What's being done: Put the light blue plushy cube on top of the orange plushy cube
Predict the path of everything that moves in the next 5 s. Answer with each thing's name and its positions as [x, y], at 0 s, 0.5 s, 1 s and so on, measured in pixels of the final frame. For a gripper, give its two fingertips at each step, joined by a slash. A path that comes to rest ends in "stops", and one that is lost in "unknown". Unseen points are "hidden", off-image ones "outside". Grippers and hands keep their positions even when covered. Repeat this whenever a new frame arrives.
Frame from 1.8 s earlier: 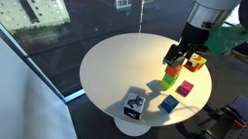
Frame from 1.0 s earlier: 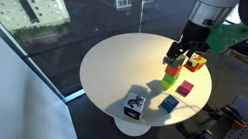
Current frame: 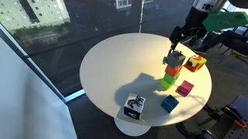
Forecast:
gripper: [190, 46]/[173, 49] [191, 43]/[175, 44] [189, 43]/[173, 45] [185, 44]/[171, 47] [183, 43]/[171, 46] [183, 43]/[171, 47] [183, 44]/[171, 48] [185, 44]/[173, 48] [181, 47]/[171, 52] [179, 48]/[170, 53] [179, 49]/[170, 54]

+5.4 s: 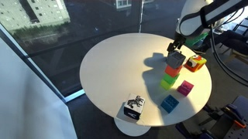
light blue plush cube: [171, 59] [172, 59] [173, 59] [174, 59] [174, 57] [175, 54] [181, 48] [187, 45] [193, 46] [198, 48] [201, 50]
gripper: [178, 49]/[170, 54] [179, 49]/[170, 54] [178, 49]/[170, 55] [177, 51]/[171, 55] [174, 52]/[173, 53] [174, 48]/[173, 48] [180, 41]/[178, 42] [188, 40]/[187, 40] [194, 42]/[193, 42] [199, 43]/[197, 43] [202, 45]/[200, 46]

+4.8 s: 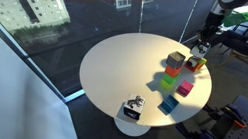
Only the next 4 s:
light blue plush cube: [200, 49] [201, 52] [201, 53] stops
gripper: [201, 44]/[199, 45] [202, 46]/[201, 47] [202, 48]/[201, 48] [206, 48]/[199, 49] [210, 45]/[197, 47] [213, 42]/[201, 44] [219, 41]/[207, 44] [224, 38]/[213, 42] [222, 38]/[212, 43]

